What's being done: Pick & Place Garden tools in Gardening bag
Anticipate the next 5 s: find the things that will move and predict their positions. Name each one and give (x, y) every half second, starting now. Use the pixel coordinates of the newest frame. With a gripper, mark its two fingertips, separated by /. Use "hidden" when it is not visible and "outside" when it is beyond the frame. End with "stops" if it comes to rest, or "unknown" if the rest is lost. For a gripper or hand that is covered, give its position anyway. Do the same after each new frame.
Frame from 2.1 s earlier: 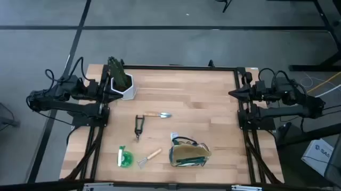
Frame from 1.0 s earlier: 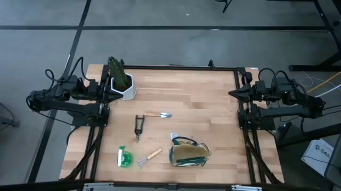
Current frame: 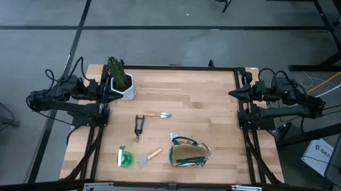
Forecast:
robot's right gripper: (228, 93)/(228, 93) (228, 93)/(228, 93) (229, 91)/(229, 91) (208, 96)/(208, 96) (188, 96)/(188, 96) (174, 101)/(174, 101) (163, 105)/(163, 103) (160, 110)/(160, 105) (159, 106)/(160, 101) (159, 106)/(160, 99) (156, 110)/(157, 103)

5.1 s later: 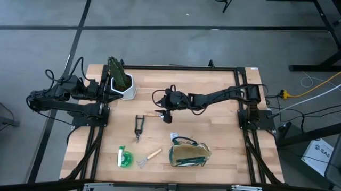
trowel with wooden handle: (158, 115) (158, 115) (158, 115) (158, 115) (158, 115) (159, 114) (165, 111) (174, 107) (184, 103) (190, 104) (196, 111)
robot's right gripper: (155, 110)/(156, 103) (152, 113)/(153, 106) (153, 116)/(154, 109) (156, 117)/(156, 112) (157, 115)/(157, 113) (158, 117)/(158, 115) (162, 112)/(162, 110) (170, 105)/(170, 103) (185, 103)/(185, 101) (189, 102)/(189, 100) (189, 111)/(188, 109)

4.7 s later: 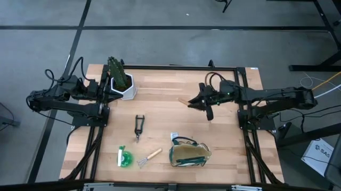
trowel with wooden handle: (191, 106) (199, 115) (196, 111) (192, 106) (191, 104) (190, 106) (189, 113) (189, 131) (187, 148) (185, 155) (185, 156)
robot's right gripper: (188, 105)/(188, 103) (191, 117)/(190, 115) (192, 122)/(191, 120) (189, 108)/(189, 106) (189, 104)/(190, 102) (188, 108)/(188, 105) (187, 114)/(187, 112) (189, 131)/(188, 129) (184, 154)/(183, 151) stops

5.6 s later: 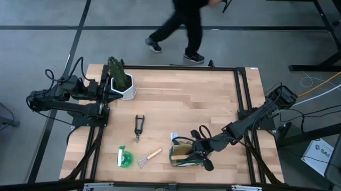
robot's right gripper: (186, 158)/(185, 155) (185, 152)/(185, 149) (185, 151)/(185, 148) (185, 152)/(185, 148) (187, 154)/(186, 150) (186, 154)/(186, 150) (187, 155)/(186, 151) (186, 156)/(185, 149) (184, 154)/(183, 147) (182, 153)/(181, 147) (178, 145)/(178, 144)

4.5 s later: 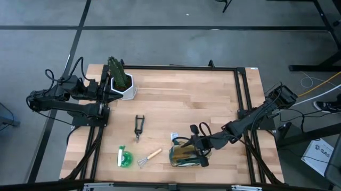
trowel with wooden handle: (186, 155) (186, 155) (186, 155) (186, 155) (186, 155) (188, 153) (190, 146) hidden hidden hidden hidden
green and beige gardening bag: (189, 153) (189, 153) (189, 153) (189, 153) (190, 152) (191, 150) (193, 145) (190, 134) (188, 122) (188, 108) (188, 103)
robot's right gripper: (182, 153)/(181, 147) (178, 145)/(178, 144) (179, 149)/(178, 148) (180, 148)/(179, 146) (185, 150)/(185, 148) (186, 150)/(186, 148) (189, 143)/(189, 141) (186, 130)/(186, 128) (185, 118)/(185, 117) (185, 104)/(185, 103) (184, 98)/(184, 96)

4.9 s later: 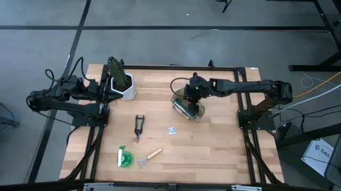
small white packet: (172, 131) (172, 131) (172, 131) (172, 131) hidden hidden hidden hidden hidden (175, 126) (183, 118)
robot's right gripper: (184, 99)/(184, 97) (183, 99)/(183, 94) (181, 123)/(179, 117) (176, 138)/(175, 132) (174, 133)/(172, 128) (173, 133)/(172, 128) (173, 133)/(171, 128) (172, 132)/(172, 130) (174, 130)/(174, 129) (175, 125)/(174, 124) (184, 119)/(184, 118)

